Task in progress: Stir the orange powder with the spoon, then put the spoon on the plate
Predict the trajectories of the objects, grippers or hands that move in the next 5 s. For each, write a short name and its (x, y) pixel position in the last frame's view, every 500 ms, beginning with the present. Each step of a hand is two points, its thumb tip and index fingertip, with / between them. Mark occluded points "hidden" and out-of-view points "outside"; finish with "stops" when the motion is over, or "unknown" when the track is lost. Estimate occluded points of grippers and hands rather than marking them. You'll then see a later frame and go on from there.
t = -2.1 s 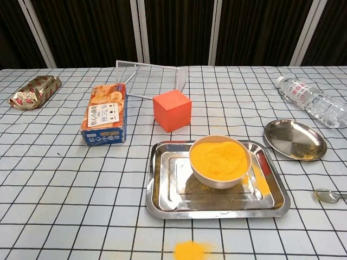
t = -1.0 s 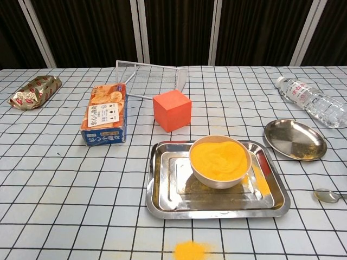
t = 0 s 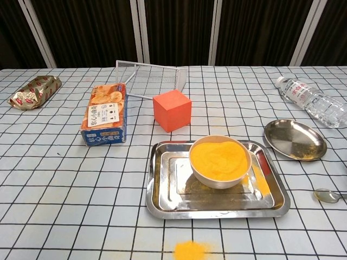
metal spoon: (342, 197) (342, 197) (342, 197) (342, 197) (342, 197) (341, 183) (324, 157) (283, 151) (259, 149) (247, 153) (243, 157)
five-fingered robot hand: outside outside outside outside outside outside outside (305, 154)/(303, 146) (281, 152)/(279, 145) (269, 153)/(267, 146) (264, 157)/(260, 144)

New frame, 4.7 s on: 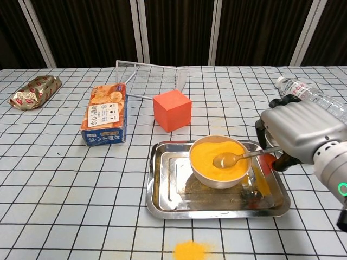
metal spoon: (243, 156) (243, 157) (242, 158) (242, 158) (242, 158) (242, 158) (243, 158) (245, 161) (246, 161) (245, 153) (245, 148)
five-fingered robot hand: (266, 155)/(264, 147) (263, 158)/(257, 141) (264, 155)/(254, 135) (264, 157)/(255, 141) (265, 161)/(259, 148) (266, 162)/(260, 150) (266, 161)/(262, 152) (267, 162)/(265, 154) (268, 161)/(266, 155) (267, 157)/(265, 149) (265, 151)/(263, 143)

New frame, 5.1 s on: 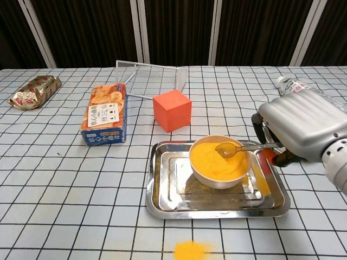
metal spoon: (245, 148) (245, 149) (242, 146) (245, 138) (244, 143) (237, 150) (242, 141) (240, 137) (240, 133) (243, 139) (239, 148)
five-fingered robot hand: (265, 150)/(263, 142) (263, 149)/(261, 141) (260, 143)/(258, 135) (263, 134)/(260, 127) (260, 141)/(258, 133) (249, 148)/(246, 142) (253, 137)/(251, 131) (251, 131)/(249, 126) (252, 128)/(250, 122) (255, 135)/(254, 129) (250, 146)/(248, 140)

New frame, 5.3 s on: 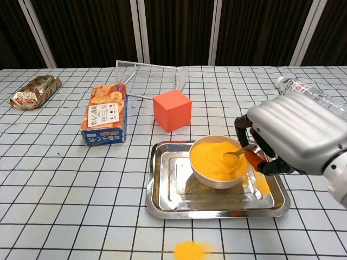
metal spoon: (237, 153) (237, 155) (233, 149) (228, 149) (225, 151) (227, 155) (228, 145) (230, 138) (226, 150) (238, 144) (237, 138)
five-fingered robot hand: (247, 153)/(245, 146) (245, 155)/(243, 148) (239, 145)/(236, 137) (234, 145)/(232, 137) (231, 147)/(228, 139) (234, 150)/(232, 144) (237, 136)/(235, 131) (239, 130)/(237, 124) (235, 143)/(233, 137) (250, 136)/(248, 130) (249, 131)/(247, 126)

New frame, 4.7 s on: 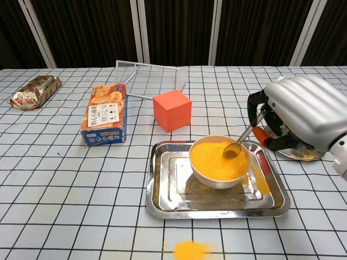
metal spoon: (242, 138) (234, 139) (239, 132) (239, 140) (230, 156) (235, 140) (244, 139) (237, 150) (234, 151) (234, 140) (234, 140)
five-fingered robot hand: (255, 129)/(253, 123) (245, 133)/(243, 127) (250, 127)/(248, 121) (249, 137)/(248, 131) (238, 154)/(236, 146) (245, 134)/(243, 128) (255, 134)/(254, 128) (245, 148)/(243, 142) (239, 149)/(238, 142) (239, 135)/(238, 128) (239, 135)/(237, 128)

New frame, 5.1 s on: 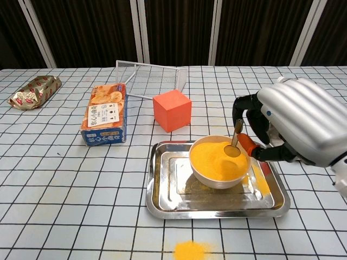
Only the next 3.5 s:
metal spoon: (234, 141) (259, 105) (314, 107) (310, 130) (305, 134) (273, 142) stops
five-fingered robot hand: (240, 135)/(238, 128) (266, 97)/(266, 89) (323, 97)/(324, 90) (318, 121)/(318, 116) (322, 123)/(323, 116) (332, 120)/(333, 105) outside outside

